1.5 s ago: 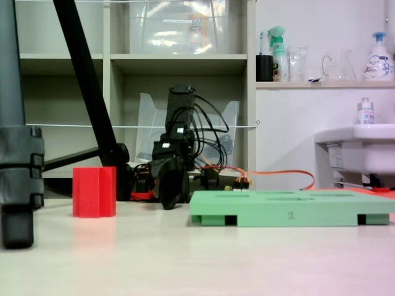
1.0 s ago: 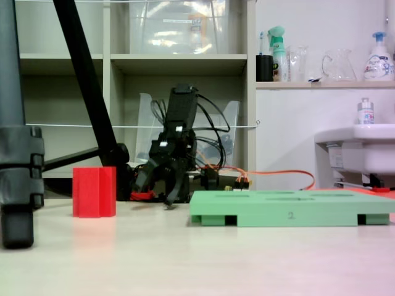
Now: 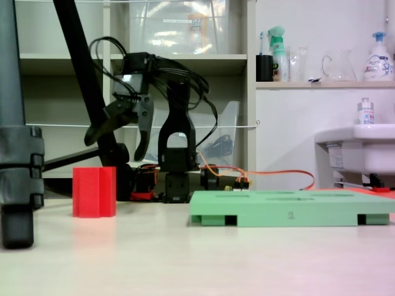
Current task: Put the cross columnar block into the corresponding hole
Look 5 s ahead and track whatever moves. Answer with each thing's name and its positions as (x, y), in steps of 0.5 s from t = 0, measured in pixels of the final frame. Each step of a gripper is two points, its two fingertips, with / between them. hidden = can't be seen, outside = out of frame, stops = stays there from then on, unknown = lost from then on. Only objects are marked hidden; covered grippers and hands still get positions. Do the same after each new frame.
red cross-shaped block: (94, 192) (95, 192) (95, 192) (95, 192) (99, 190) (114, 173) (171, 157) (245, 154) (280, 166) (290, 171) (292, 170)
gripper: (90, 151)/(131, 154) (76, 168)/(118, 171) (72, 183)/(114, 185) (73, 194)/(113, 195) (79, 199)/(119, 199) (96, 178)/(131, 177) (147, 135)/(180, 134) (227, 146)/(263, 139) (264, 157)/(300, 146) (271, 171)/(308, 160) (277, 172)/(314, 162)

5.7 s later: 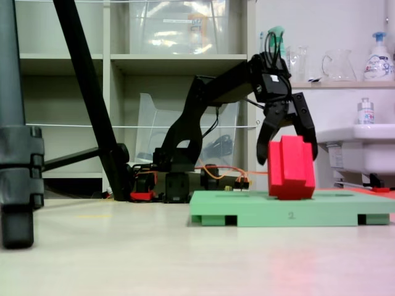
red cross-shaped block: (291, 168) (287, 166) (282, 165) (279, 168) (280, 171) (283, 165) (287, 161) (289, 173) (292, 186) (292, 191) (292, 194)
gripper: (271, 163)/(306, 155) (263, 153)/(297, 146) (260, 163)/(295, 157) (255, 170)/(291, 164) (260, 161)/(296, 154) (266, 154)/(301, 149) (266, 126)/(301, 119) (266, 154)/(302, 146) (274, 166)/(310, 158) (275, 178)/(315, 169) (212, 48)/(246, 62)

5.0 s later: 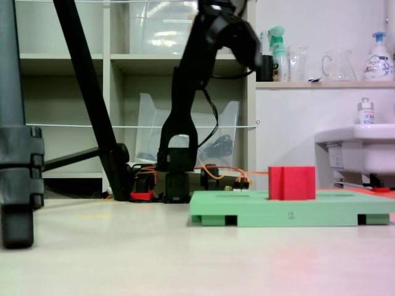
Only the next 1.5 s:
gripper: (212, 48)/(246, 62) (147, 125)/(166, 146) (167, 194)/(171, 210) (167, 193)/(170, 211)

